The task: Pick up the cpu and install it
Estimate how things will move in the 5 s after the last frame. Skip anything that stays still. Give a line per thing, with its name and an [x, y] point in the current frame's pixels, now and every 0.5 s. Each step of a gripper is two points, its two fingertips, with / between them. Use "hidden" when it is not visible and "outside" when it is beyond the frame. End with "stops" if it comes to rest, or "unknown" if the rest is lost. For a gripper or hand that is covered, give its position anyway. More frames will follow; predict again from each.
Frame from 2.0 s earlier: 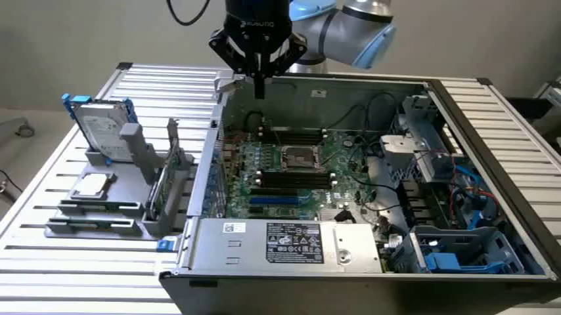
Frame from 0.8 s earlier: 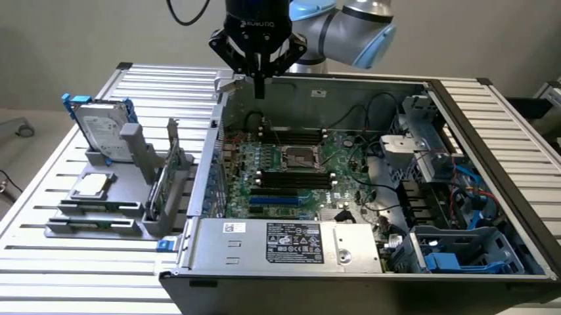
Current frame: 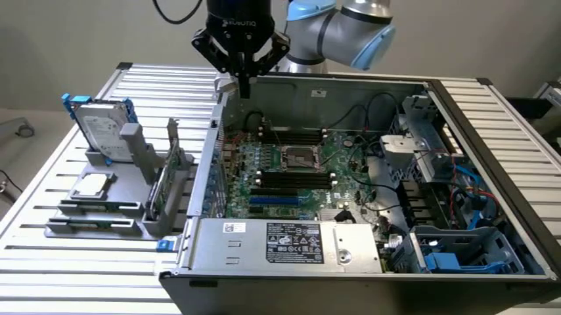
gripper: [246, 97]/[246, 97] [231, 97]/[231, 97] [216, 97]/[216, 97] [201, 97]/[201, 97] [187, 98]/[186, 98] [172, 98]/[172, 98] [157, 98]/[157, 97] [142, 98]/[142, 97] [127, 98]/[127, 98] [112, 98]/[112, 98] [98, 99]/[98, 99]

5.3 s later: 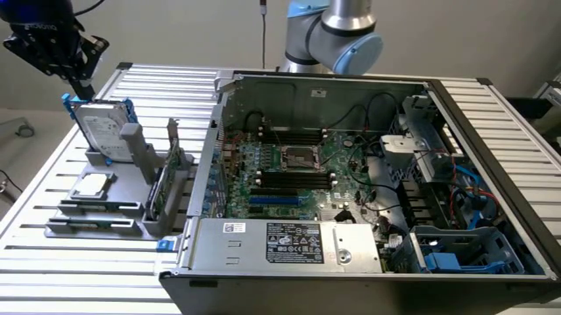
gripper: [89, 100]/[89, 100] [75, 101]/[75, 101] [61, 102]/[61, 102] [58, 102]/[58, 102] [58, 102]/[58, 102] [59, 102]/[57, 102] [66, 103]/[51, 102] [72, 103]/[43, 100] [77, 106]/[42, 104] [80, 111]/[45, 108] [82, 115]/[48, 113]

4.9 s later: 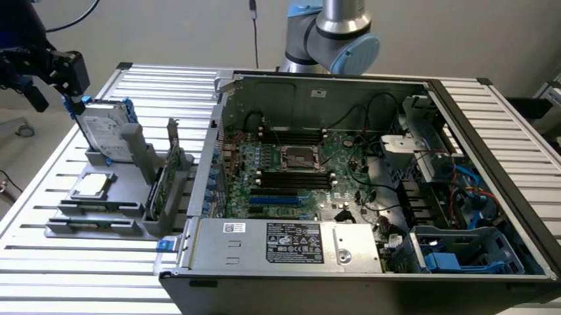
gripper: [82, 114]/[47, 112] [83, 119]/[50, 117] [84, 126]/[50, 123] [84, 133]/[50, 130] [85, 139]/[51, 137] [86, 144]/[53, 142] [88, 148]/[56, 146] [90, 152]/[58, 150] [92, 156]/[60, 154] [94, 160]/[63, 158] [96, 164]/[65, 162]

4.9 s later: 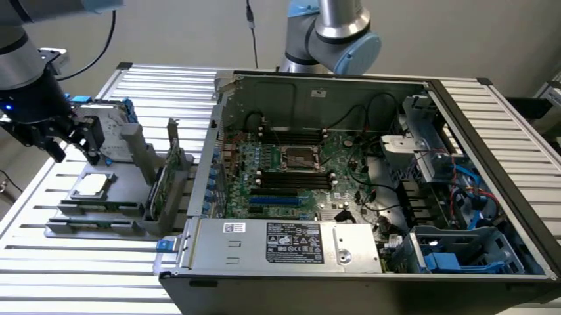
gripper: [96, 163]/[65, 161] [98, 167]/[67, 165] [100, 171]/[70, 169] [102, 175]/[72, 173] [104, 178]/[74, 176] [106, 180]/[76, 178] stops

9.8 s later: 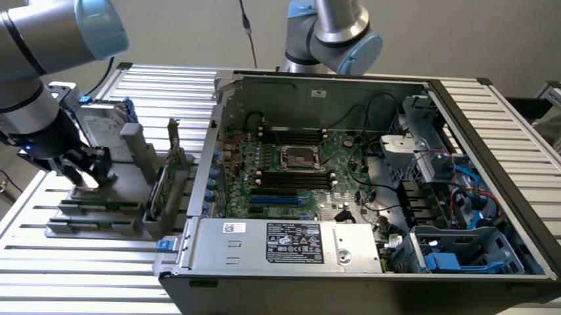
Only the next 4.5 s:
silver square CPU: [89, 180] [83, 172] [78, 164] [73, 156] [67, 147] [65, 138] [67, 128] [75, 118] [83, 108] [94, 100]
gripper: [104, 184]/[81, 183] [100, 177]/[76, 176] [95, 169]/[70, 168] [89, 161]/[64, 159] [84, 152]/[57, 151] [82, 143]/[54, 141] [86, 133]/[57, 131] [93, 124]/[64, 122] [102, 115]/[72, 113] [113, 106]/[82, 104]

